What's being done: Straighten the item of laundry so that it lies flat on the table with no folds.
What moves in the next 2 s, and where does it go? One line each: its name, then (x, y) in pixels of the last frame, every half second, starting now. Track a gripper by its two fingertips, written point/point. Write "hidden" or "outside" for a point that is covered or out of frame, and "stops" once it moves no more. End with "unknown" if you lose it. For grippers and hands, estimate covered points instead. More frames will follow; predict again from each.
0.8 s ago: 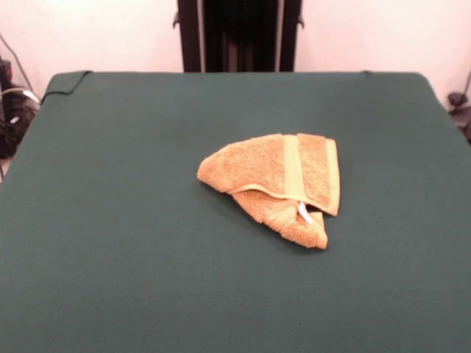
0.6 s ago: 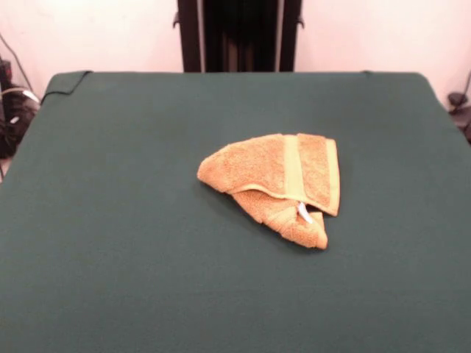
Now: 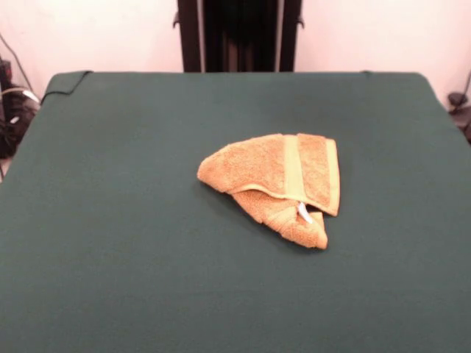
gripper: outside outside outside outside (228, 1)/outside

